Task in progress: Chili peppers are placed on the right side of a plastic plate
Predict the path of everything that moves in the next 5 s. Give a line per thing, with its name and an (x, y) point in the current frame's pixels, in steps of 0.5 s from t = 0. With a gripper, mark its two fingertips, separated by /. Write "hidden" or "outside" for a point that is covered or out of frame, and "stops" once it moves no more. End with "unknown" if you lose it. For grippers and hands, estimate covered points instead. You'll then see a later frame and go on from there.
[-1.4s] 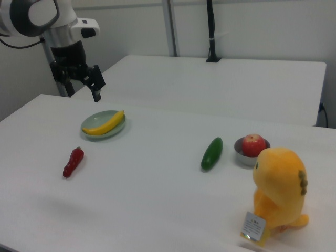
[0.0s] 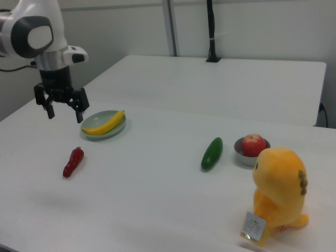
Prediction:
red chili pepper: (74, 162) (74, 162) (74, 162) (74, 162) (74, 162) (74, 162) (74, 162) (75, 156) (86, 140) (116, 124) (126, 125)
gripper: (80, 122)/(54, 118) (74, 132)/(49, 130) (75, 145)/(53, 142) (77, 154)/(56, 151) (82, 158)/(62, 155) (80, 160)/(64, 159) (77, 165)/(70, 165) (77, 163)/(70, 163) (86, 143)/(79, 142) (118, 128)/(111, 126) (138, 132)/(132, 130)

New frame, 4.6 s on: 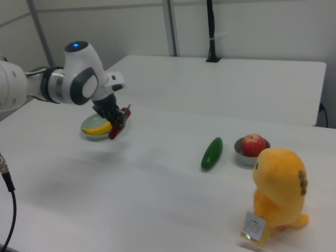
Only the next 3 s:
red chili pepper: (120, 122) (127, 126) (134, 129) (140, 133) stops
gripper: (122, 128)/(115, 126) (139, 132)/(133, 130) (142, 137)/(136, 135) (144, 140)/(132, 136) (144, 126)/(126, 121) (132, 108)/(113, 102) (102, 99)/(82, 92)

